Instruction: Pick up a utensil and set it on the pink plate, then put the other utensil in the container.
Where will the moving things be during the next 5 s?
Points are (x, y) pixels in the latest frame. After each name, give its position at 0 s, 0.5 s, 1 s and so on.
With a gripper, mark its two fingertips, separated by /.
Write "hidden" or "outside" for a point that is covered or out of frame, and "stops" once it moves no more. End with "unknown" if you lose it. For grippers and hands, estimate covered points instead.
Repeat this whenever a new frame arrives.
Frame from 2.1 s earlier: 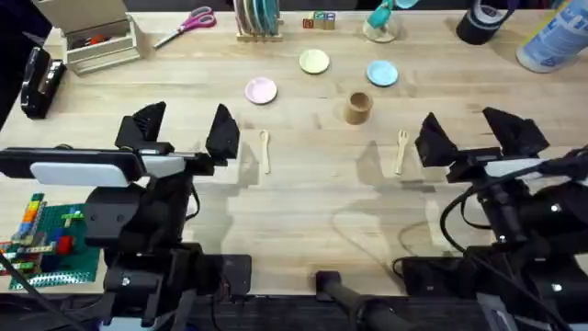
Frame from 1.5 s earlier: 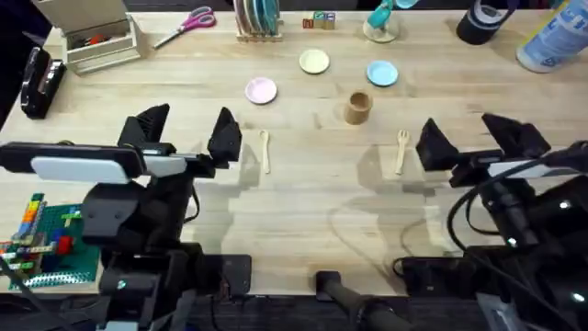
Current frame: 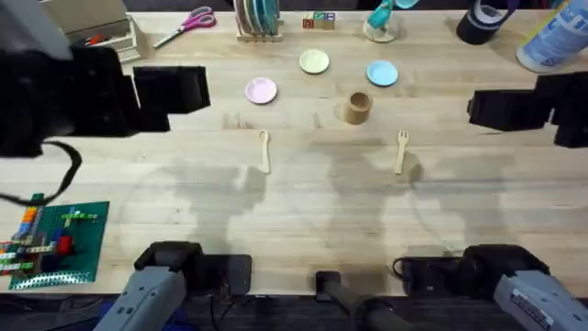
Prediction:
wooden spoon: (266, 151) (266, 151) (266, 151) (266, 151) (266, 151) (266, 151) (265, 149) (261, 139) (261, 117) (263, 87) (260, 89)
left gripper: (136, 101)/(208, 101) (153, 99)/(223, 99) (187, 99)/(251, 99) (230, 129)/(285, 128) (244, 147)/(295, 146) (246, 150)/(290, 149) (247, 150)/(279, 149) (252, 139)/(268, 139) (255, 117)/(265, 117) (258, 86)/(268, 87) (251, 88)/(268, 88)

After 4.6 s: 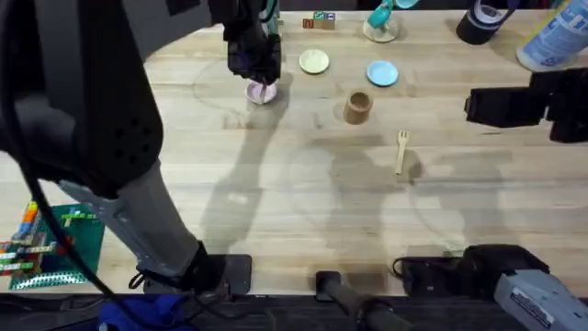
left gripper: (258, 80)/(268, 81) (250, 89)/(270, 89) (243, 94)/(279, 94) (215, 102)/(268, 103) (187, 111)/(257, 113) (179, 133)/(252, 153) (173, 134)/(249, 162) (179, 126)/(254, 156) (186, 120)/(259, 151) stops
right gripper: (466, 110)/(533, 114) (466, 109)/(533, 113) (467, 107)/(534, 110) (467, 107)/(534, 110) (467, 107)/(534, 110) (467, 107)/(534, 110) (467, 107)/(534, 110) (465, 111)/(532, 115) (461, 114)/(527, 120) (440, 119)/(496, 136) (408, 134)/(459, 154)

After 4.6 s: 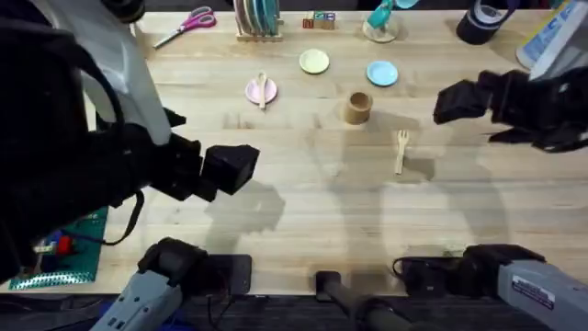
wooden fork: (401, 151) (401, 151) (401, 151) (401, 151) (401, 151) (401, 151) (401, 151) (401, 151) (397, 151) (393, 144) (395, 101)
right gripper: (435, 120)/(489, 140) (401, 137)/(452, 157) (387, 132)/(435, 151) (379, 139)/(425, 152) (375, 142)/(422, 153) (382, 144)/(415, 151) (390, 145)/(408, 150) (395, 147)/(405, 150) (394, 148)/(403, 151) (389, 141)/(398, 144) (390, 99)/(397, 98)

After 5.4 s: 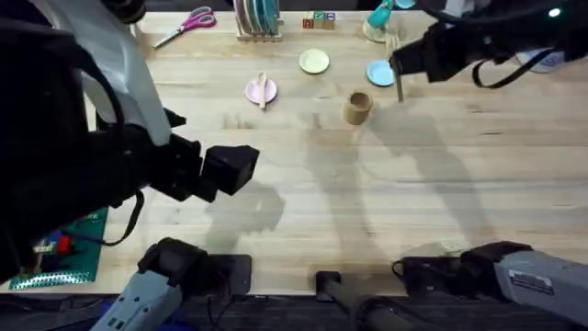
wooden fork: (396, 67) (383, 50) (377, 56) (371, 63) (364, 69) (359, 79) (355, 88) (352, 93) stops
right gripper: (391, 65)/(396, 62) (379, 51)/(384, 47) (373, 59)/(377, 54) (368, 65)/(372, 60) (361, 71)/(365, 66) (356, 81)/(360, 76) (352, 90)/(357, 82) (349, 99)/(357, 76) (351, 107)/(366, 69) (362, 108)/(384, 74) (380, 113)/(409, 79)

